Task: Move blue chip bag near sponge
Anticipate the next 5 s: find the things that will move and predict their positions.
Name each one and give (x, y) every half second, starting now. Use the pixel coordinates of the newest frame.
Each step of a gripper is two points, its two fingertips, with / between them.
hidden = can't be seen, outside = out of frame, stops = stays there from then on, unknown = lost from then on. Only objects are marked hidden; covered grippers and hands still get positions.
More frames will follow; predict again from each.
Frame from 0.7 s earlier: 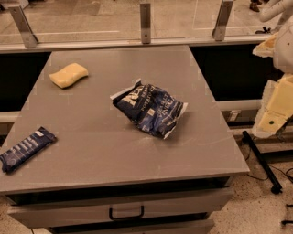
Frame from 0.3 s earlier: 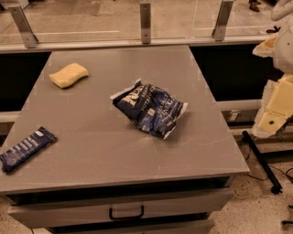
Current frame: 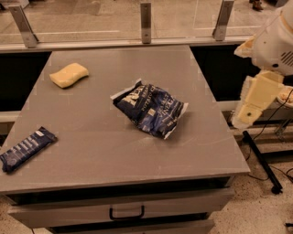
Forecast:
blue chip bag: (149, 109) (149, 109) (149, 109) (149, 109) (149, 109) (149, 108) (151, 99) (149, 82) (136, 55) (131, 54) (117, 53)
robot gripper with yellow fingers: (239, 126)/(236, 53) (199, 114)/(202, 54) (169, 118)/(174, 64) (151, 127)/(156, 76) (148, 129)/(153, 86) (149, 123)/(151, 104) (152, 110)/(154, 101) (151, 91)/(153, 84) (139, 65)/(141, 59) (133, 65)/(135, 59) (119, 63)/(121, 57)

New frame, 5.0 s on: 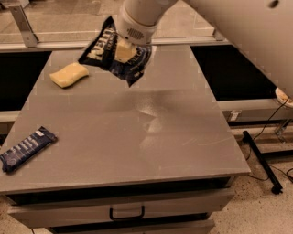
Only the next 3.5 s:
blue chip bag: (117, 53) (100, 49) (94, 47) (93, 48) (95, 54) (97, 60) stops
robot gripper with yellow fingers: (119, 63)/(121, 57) (103, 58)/(104, 53) (95, 56)/(97, 51) (94, 56)/(95, 51) (89, 62)/(95, 49) (86, 69)/(95, 44) (97, 62)/(106, 34) (107, 55)/(117, 26)

